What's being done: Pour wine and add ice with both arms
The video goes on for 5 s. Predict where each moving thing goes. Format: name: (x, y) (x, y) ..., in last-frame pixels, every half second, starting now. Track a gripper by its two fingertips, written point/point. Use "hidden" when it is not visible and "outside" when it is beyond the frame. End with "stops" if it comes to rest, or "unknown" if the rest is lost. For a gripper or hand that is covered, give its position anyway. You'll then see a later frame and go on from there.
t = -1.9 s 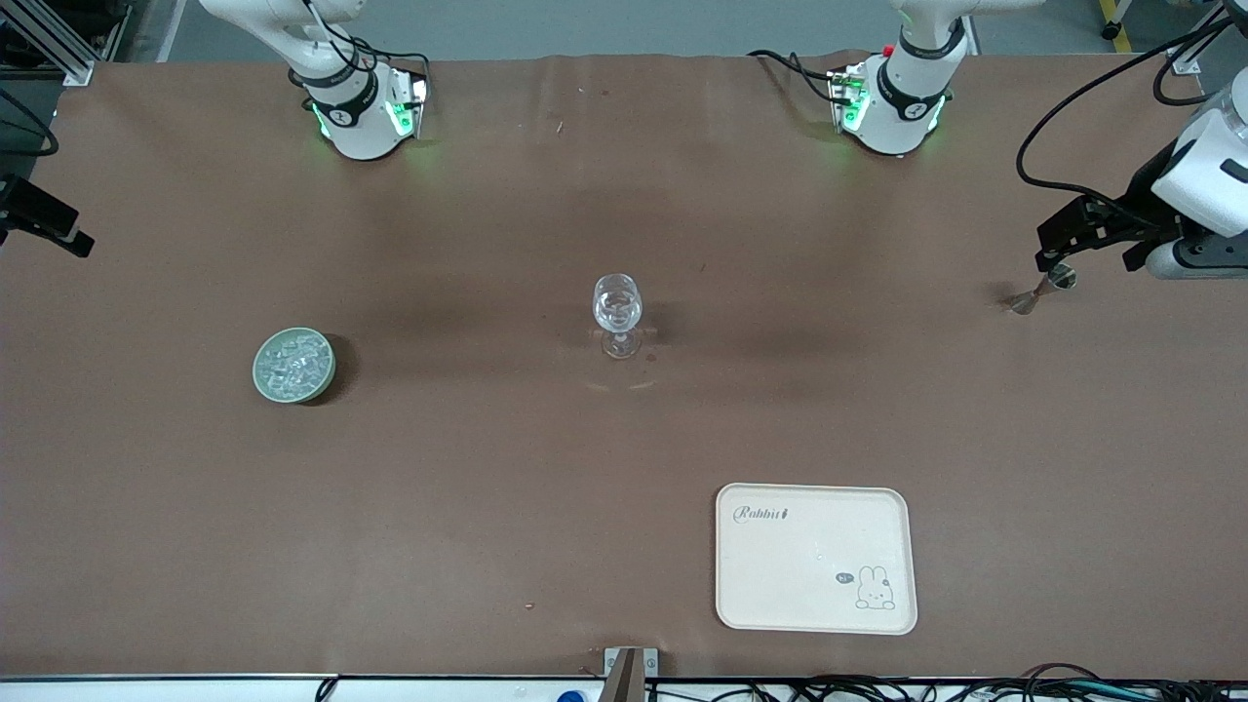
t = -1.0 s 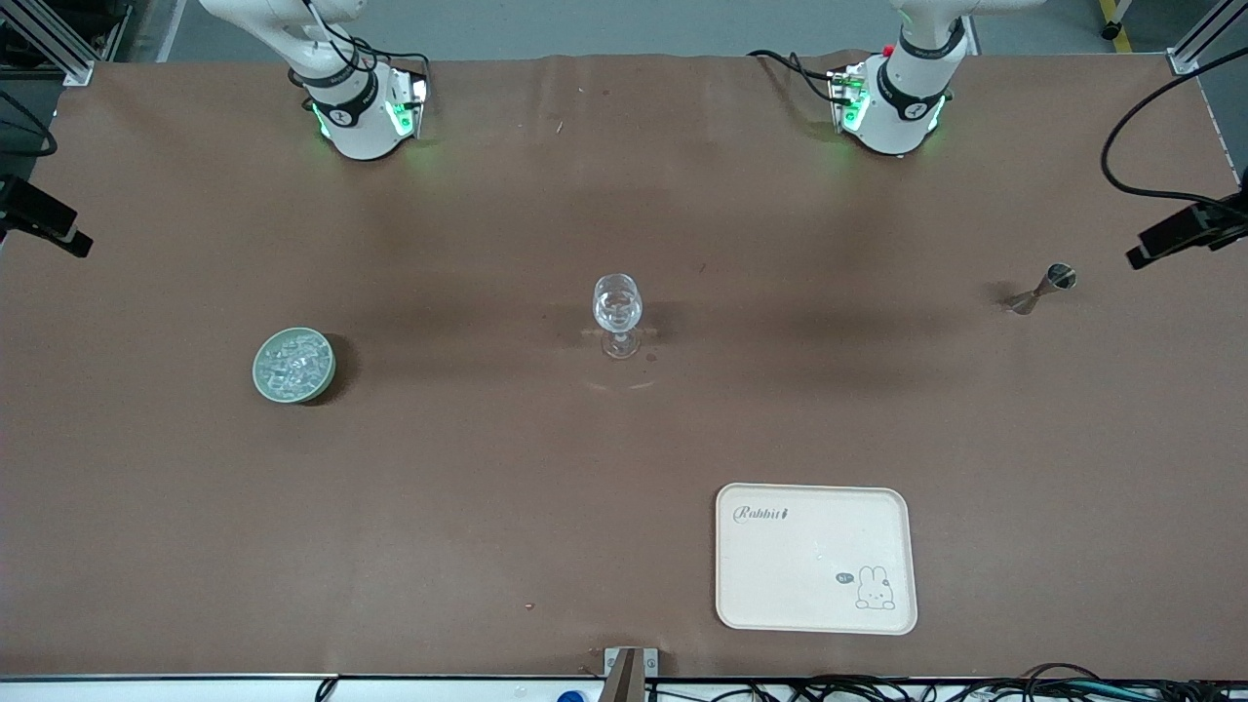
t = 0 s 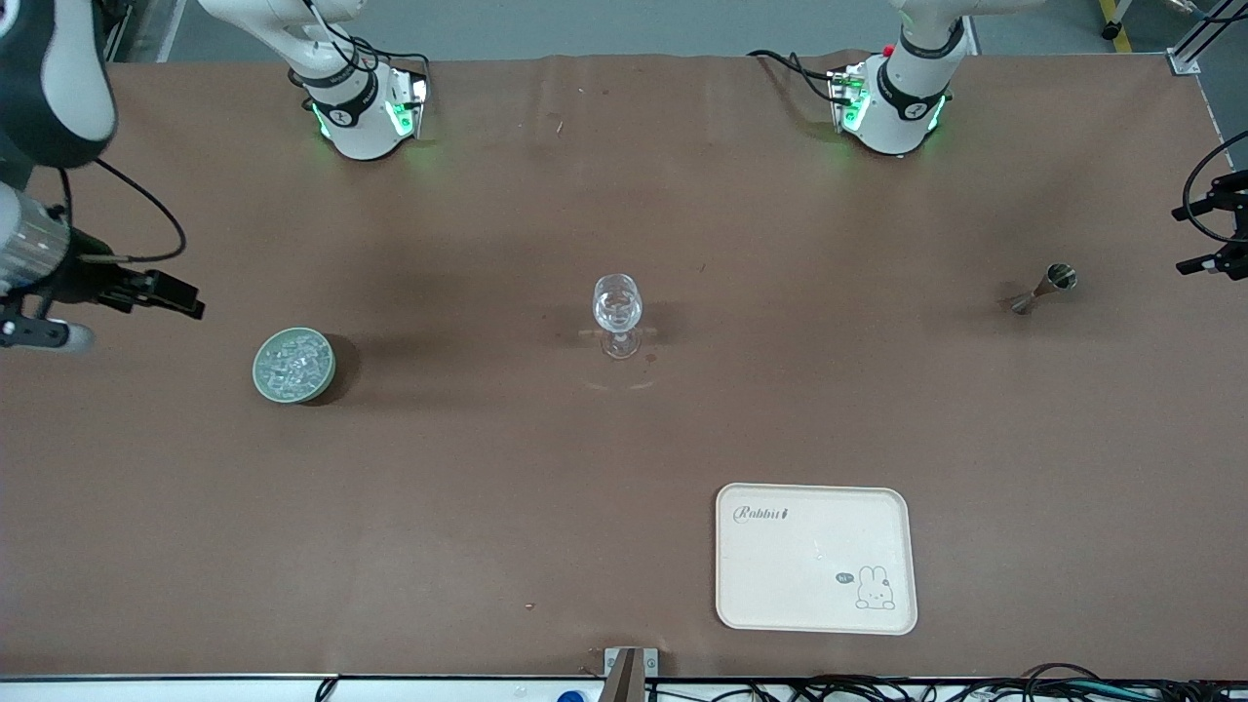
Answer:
clear ice cube: (308, 353) (308, 353) (308, 353) (308, 353) (308, 353) (308, 353) (308, 353) (300, 350) (250, 335) (191, 335) (136, 281)
robot's left gripper: (1177, 269)/(1172, 219) (1140, 284)/(1126, 234) (1116, 287)/(1100, 240) (1102, 289)/(1084, 243) (1090, 292)/(1072, 247) (1079, 292)/(1061, 249) (1065, 298)/(1044, 257) (1053, 301)/(1032, 264) (1045, 310)/(1024, 273) (1035, 300)/(1029, 291) (1036, 293)/(1031, 283)
robot's right gripper: (132, 306)/(197, 312) (213, 336)/(269, 341) (260, 356)/(313, 357) (266, 360)/(309, 359) (278, 360)/(309, 359) (281, 360)/(308, 359) (282, 360)/(302, 360) (280, 357)/(294, 357) (228, 338)/(245, 339) (170, 331)/(188, 335) (114, 291)/(133, 297)

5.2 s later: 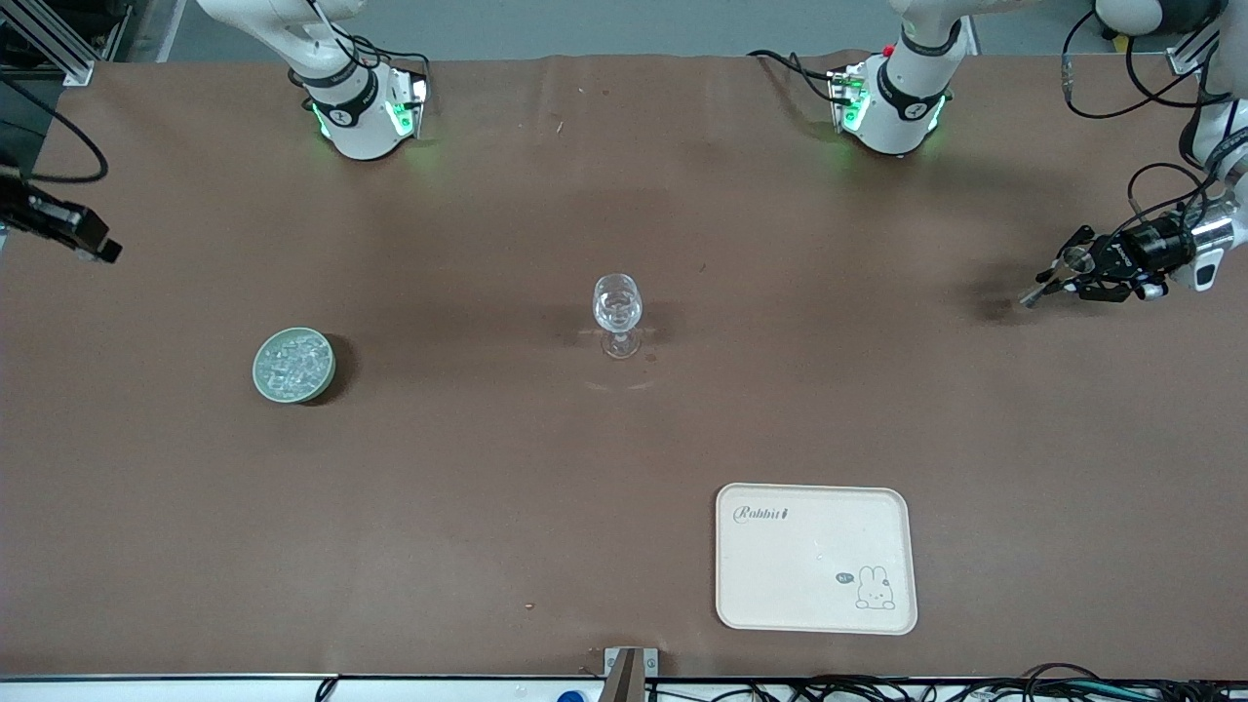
metal jigger: (1053, 279) (974, 285) (895, 292) (820, 296) (757, 296) (693, 296) (656, 298) (647, 303) stops
robot's left gripper: (1044, 291)/(1038, 280) (1035, 289)/(1031, 275) (914, 305)/(914, 290) (796, 307)/(797, 293) (708, 316)/(710, 302) (665, 315)/(667, 302) (663, 315)/(666, 303) (655, 324)/(658, 312) (646, 322)/(650, 311) stops

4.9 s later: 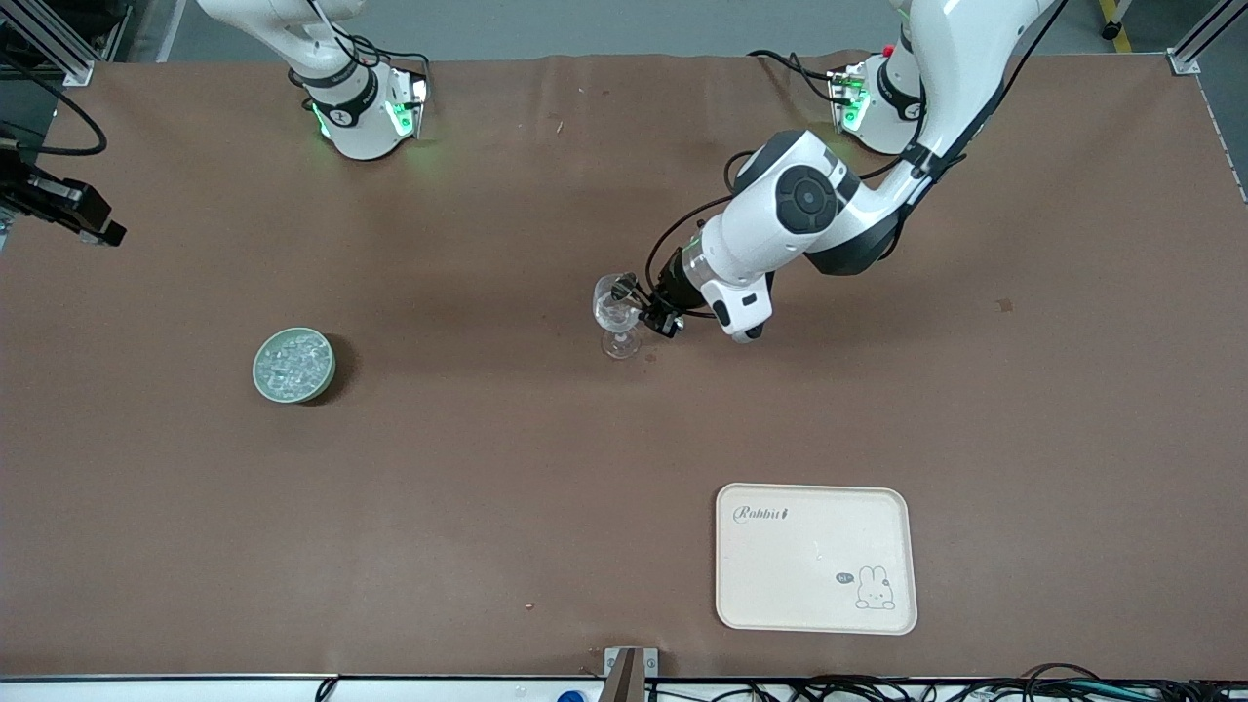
metal jigger: (636, 296) (649, 305) (753, 391) (832, 471) (866, 524) (881, 530) stops
clear ice cube: (111, 240) (125, 240) (257, 252) (470, 268) (612, 273) (620, 287) (620, 297) (619, 303) stops
robot's left gripper: (643, 316)/(646, 304) (653, 327)/(655, 314) (755, 412)/(751, 397) (836, 495)/(829, 481) (863, 539)/(855, 526) (877, 546)/(868, 534) (874, 543)/(865, 532) (891, 553)/(863, 519) (929, 539)/(895, 487) (955, 514)/(942, 458) (1024, 536)/(1013, 478)
robot's right gripper: (99, 233)/(119, 237) (112, 233)/(132, 237) (230, 245)/(250, 250) (481, 268)/(499, 273) (587, 264)/(603, 269) (600, 278)/(616, 283) (603, 284)/(618, 289) (598, 283)/(624, 290) (566, 280)/(621, 298) (405, 286)/(469, 318) (211, 273)/(285, 303)

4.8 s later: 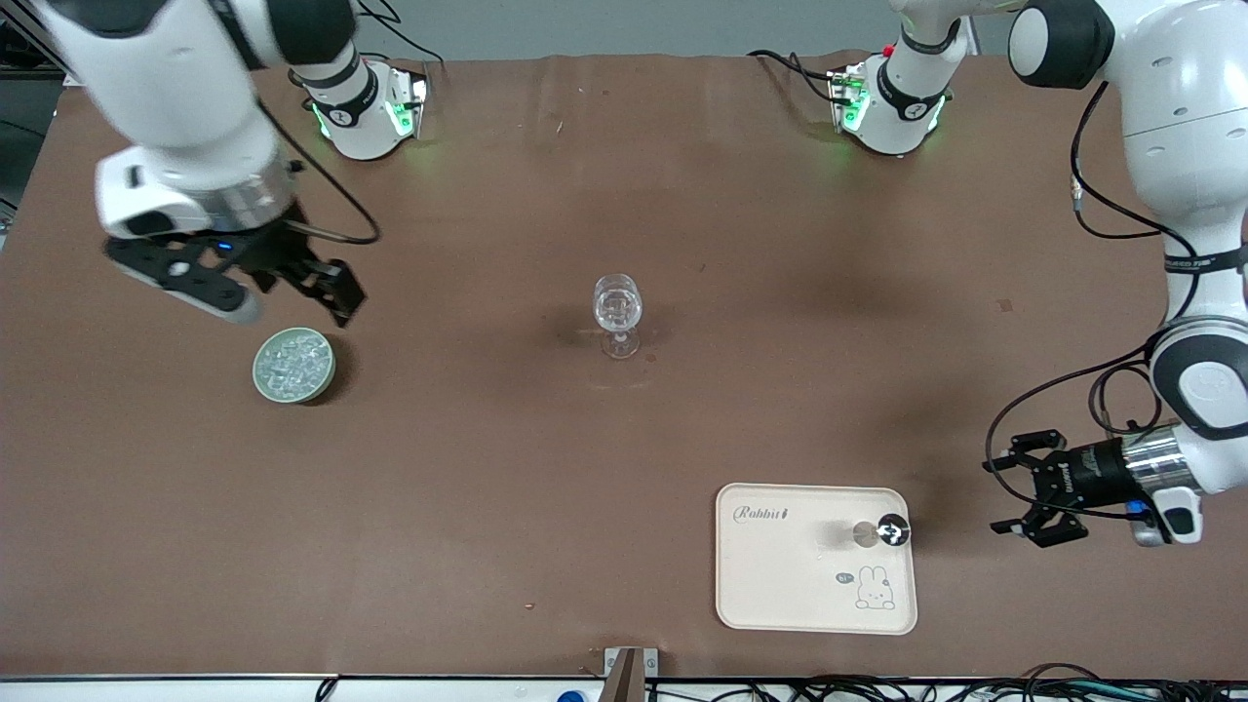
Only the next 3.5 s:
robot's left gripper: (992, 526)/(984, 470) (1107, 519)/(1101, 460) (1120, 403)/(1170, 378) (1083, 299)/(1163, 295) (1052, 246)/(1130, 245) (1046, 287)/(1124, 286) stops
robot's right gripper: (278, 290)/(347, 321) (76, 258)/(159, 282) (6, 250)/(88, 265) (14, 254)/(97, 267) (6, 255)/(91, 265) stops

